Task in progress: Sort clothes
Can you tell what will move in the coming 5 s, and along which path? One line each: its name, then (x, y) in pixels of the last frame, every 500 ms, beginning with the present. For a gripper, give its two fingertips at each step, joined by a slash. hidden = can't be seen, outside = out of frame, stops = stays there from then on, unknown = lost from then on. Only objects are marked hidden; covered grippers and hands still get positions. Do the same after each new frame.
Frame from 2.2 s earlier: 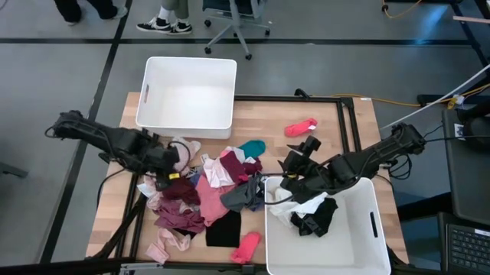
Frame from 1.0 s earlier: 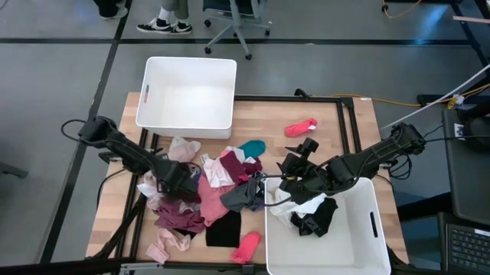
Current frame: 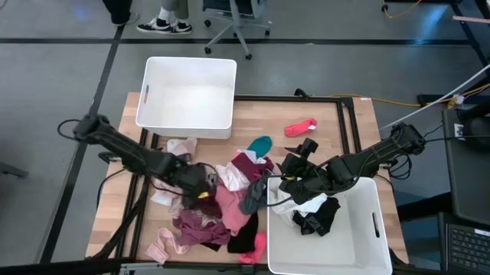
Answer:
white sock: (162, 194) hidden hidden hidden hidden (179, 181) (197, 166) (202, 168) (207, 170) (213, 167) (236, 162)
white sock: hidden hidden hidden hidden (163, 173) (164, 191) (164, 187) stops
pale pink garment: (176, 161) (177, 162) (177, 163) (175, 166) (176, 177) (187, 188) (197, 171) stops
robot's left gripper: (196, 177)/(197, 185) (161, 197)/(164, 204) (162, 194)/(166, 199) (167, 200)/(168, 202) (164, 208)/(164, 209) (180, 177)/(180, 178) (198, 160)/(197, 161) (203, 162)/(203, 162) (206, 163)/(206, 164) (206, 163)/(206, 163) (199, 153)/(197, 163)
robot's right gripper: (277, 163)/(285, 149) (277, 163)/(285, 149) (276, 163)/(285, 149) (276, 163)/(285, 149) (276, 163)/(284, 149) (275, 166)/(283, 151) (269, 167)/(277, 152) (230, 171)/(234, 153) (214, 173)/(214, 157) (214, 166)/(214, 165) (234, 154)/(234, 154)

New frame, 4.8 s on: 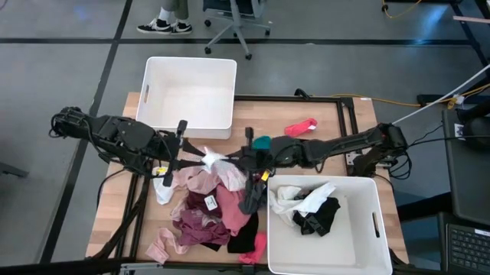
white sock: (217, 162) (266, 162) (289, 178) (307, 193) (303, 197) (303, 195) (303, 193) (303, 192) (305, 192) (308, 194) (310, 195)
white sock: (164, 186) (164, 186) (164, 186) (164, 186) (164, 186) (164, 186) (163, 187) (162, 187) (159, 188) (162, 189) (178, 183)
robot's left gripper: (207, 156)/(205, 163) (184, 152)/(183, 161) (173, 152)/(173, 161) (172, 152)/(173, 160) (164, 154)/(166, 162) (156, 172)/(160, 179) (163, 178)/(166, 186) (165, 183)/(167, 191) (163, 190)/(164, 191) (163, 190)/(163, 190) (168, 181)/(168, 181)
robot's right gripper: (221, 159)/(221, 158) (265, 155)/(265, 154) (306, 176)/(306, 175) (308, 185)/(309, 185) (305, 194)/(310, 187) (301, 192)/(310, 181) (299, 190)/(308, 178) (298, 189)/(307, 177) (299, 193)/(308, 180) (304, 208)/(312, 195) (288, 182)/(295, 167)

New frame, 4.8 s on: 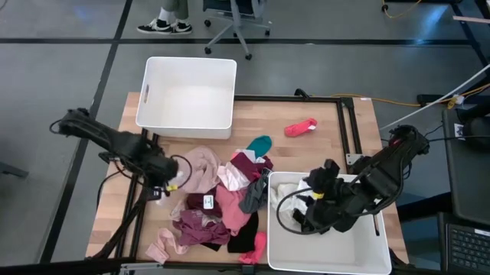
white sock: (170, 186) (190, 178) (201, 174) (203, 173) (206, 174) (211, 172) (243, 169) (290, 184) (302, 192) (305, 197) (305, 199)
robot's left gripper: (162, 186)/(162, 186) (182, 178)/(182, 178) (193, 175)/(193, 175) (197, 174)/(197, 174) (204, 176)/(204, 176) (206, 172)/(205, 173) (203, 159)/(201, 169) (202, 164)/(200, 174) (205, 168)/(204, 177) stops
robot's right gripper: (296, 195)/(302, 180) (267, 174)/(273, 157) (228, 172)/(230, 155) (209, 180)/(209, 163) (206, 181)/(205, 165) (206, 169)/(206, 168) (241, 164)/(241, 162) (296, 180)/(297, 178) (307, 192)/(309, 190) (322, 204)/(330, 196) (307, 207)/(317, 196)

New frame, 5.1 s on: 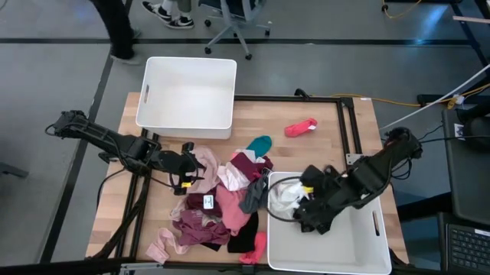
gray garment: (255, 196) (255, 196) (255, 196) (255, 196) (255, 196) (254, 191) (253, 175) (264, 149) (279, 137) (300, 157) (314, 185)
robot's right gripper: (297, 202)/(306, 189) (246, 195)/(246, 177) (241, 190)/(240, 175) (252, 200)/(252, 186) (258, 195)/(258, 188) (253, 184)/(253, 184) (245, 160)/(245, 159) (258, 127)/(259, 126) (286, 113)/(286, 112) (320, 135)/(320, 134) (335, 171)/(335, 170)

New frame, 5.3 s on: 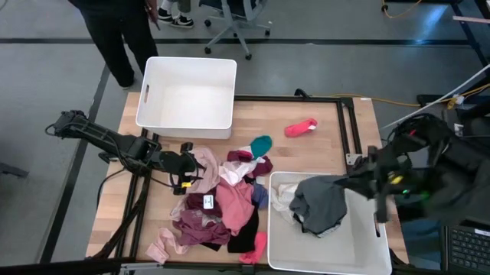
pale pink garment: (198, 170) (198, 170) (198, 170) (197, 169) (195, 168) (193, 166) (191, 164) (190, 165) (188, 157) (186, 153) (186, 153)
gray garment: (318, 204) (305, 210) (298, 219) (296, 227) (295, 230) (293, 228) (292, 226) stops
mauve garment: (201, 228) (201, 228) (201, 228) (201, 228) (201, 227) (200, 226) (200, 225) (203, 227) (198, 203) (195, 194) (204, 206)
coral pink garment: (234, 204) (234, 204) (234, 204) (234, 204) (234, 204) (233, 203) (233, 202) (233, 202) (227, 188) (224, 175) (224, 175)
black garment: (240, 234) (240, 234) (240, 234) (240, 234) (240, 233) (240, 232) (239, 231) (239, 231) (229, 219) (220, 207) (220, 206)
maroon garment with tag: (204, 201) (204, 201) (204, 201) (204, 201) (203, 200) (202, 197) (201, 195) (201, 194) (196, 176) (193, 163) (193, 163)
teal sock: (259, 147) (259, 147) (259, 147) (259, 147) (259, 147) (260, 146) (260, 146) (260, 146) (266, 143) (272, 139) (272, 138)
pinkish white cloth: (237, 171) (237, 171) (237, 171) (237, 171) (237, 171) (237, 170) (237, 169) (237, 169) (240, 160) (240, 150) (240, 149)
robot's left gripper: (204, 169)/(203, 178) (205, 168)/(204, 177) (209, 169)/(208, 178) (221, 177)/(220, 186) (218, 200)/(213, 207) (217, 174)/(216, 182) (210, 175)/(210, 184) (208, 227)/(204, 236) (200, 196)/(201, 204) (209, 191)/(210, 200) (187, 171)/(191, 179)
robot's right gripper: (333, 181)/(333, 180) (315, 195)/(315, 194) (311, 195)/(316, 187) (308, 204)/(310, 184) (283, 206)/(291, 188) (265, 204)/(275, 187) (263, 206)/(273, 190) (264, 219)/(273, 202) (262, 230)/(270, 211) (259, 234)/(266, 216) (258, 236)/(265, 217)

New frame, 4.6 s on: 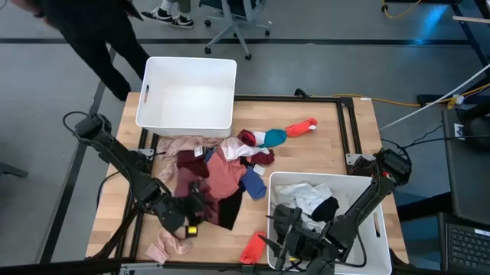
mauve garment: (195, 196) (206, 209) (207, 209) (209, 209) (207, 191) (198, 171) (197, 172) (195, 170) (194, 168) (194, 167) (192, 173)
pinkish white cloth: (240, 149) (240, 149) (240, 149) (240, 149) (240, 149) (240, 149) (240, 149) (240, 149) (240, 149) (240, 149) (242, 161)
robot's left gripper: (215, 205)/(215, 214) (182, 166)/(187, 173) (206, 201)/(205, 210) (206, 201)/(205, 207) (207, 183)/(207, 184) (193, 143)/(193, 144) (188, 151)/(192, 160) (214, 184)/(215, 195) (220, 205)/(220, 214) (222, 204)/(222, 210) (220, 214)/(220, 214)

